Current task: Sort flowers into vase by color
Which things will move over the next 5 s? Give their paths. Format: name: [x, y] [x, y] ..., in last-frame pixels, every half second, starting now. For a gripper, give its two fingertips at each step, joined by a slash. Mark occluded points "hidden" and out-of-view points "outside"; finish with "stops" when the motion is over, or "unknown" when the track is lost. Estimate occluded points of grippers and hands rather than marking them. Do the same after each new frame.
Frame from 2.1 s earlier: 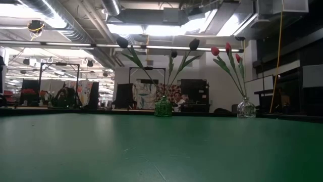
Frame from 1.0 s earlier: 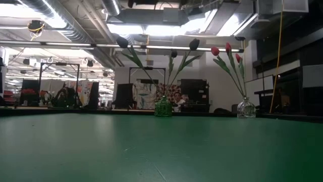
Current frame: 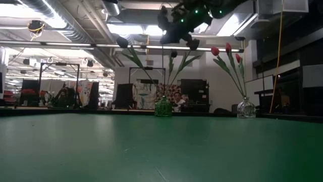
black tulip: [163, 41] [164, 53] [162, 59] [163, 62] [165, 72] [164, 77] [163, 78] stops
black tulip with large bloom: [142, 68] [142, 68] [143, 68] [144, 67] [144, 68] [146, 67] [147, 65] [149, 64] [152, 62] stops
robot's right gripper: [162, 42]/[162, 42] [163, 54]/[163, 54] [162, 59]/[162, 59] [163, 62]/[163, 62] [164, 70]/[164, 70] [163, 79]/[163, 79] [163, 80]/[163, 80] [161, 82]/[161, 82] [159, 80]/[160, 80] [157, 75]/[162, 77] [155, 61]/[160, 63]

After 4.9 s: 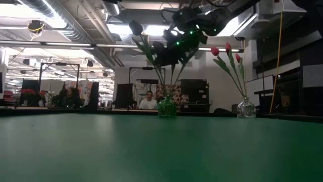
robot's left gripper: [117, 2]/[121, 0] outside outside outside outside outside outside [87, 2]/outside [78, 8]/outside [70, 11]/outside [74, 23]/[65, 10]
robot's right gripper: [155, 64]/[161, 66] [163, 39]/[168, 41] outside/[180, 5] outside outside outside outside outside/[243, 3] [252, 0]/[245, 12] outside/[252, 6] outside/[255, 2]

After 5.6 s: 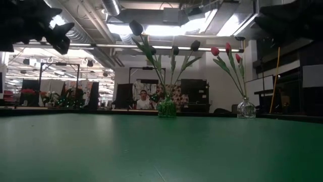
robot's left gripper: [72, 23]/[60, 10] [76, 34]/[65, 23] [81, 49]/[73, 40] stops
robot's right gripper: [260, 10]/[254, 20] [263, 14]/[255, 23] [260, 35]/[253, 42] [259, 41]/[252, 48] [258, 51]/[252, 57] stops

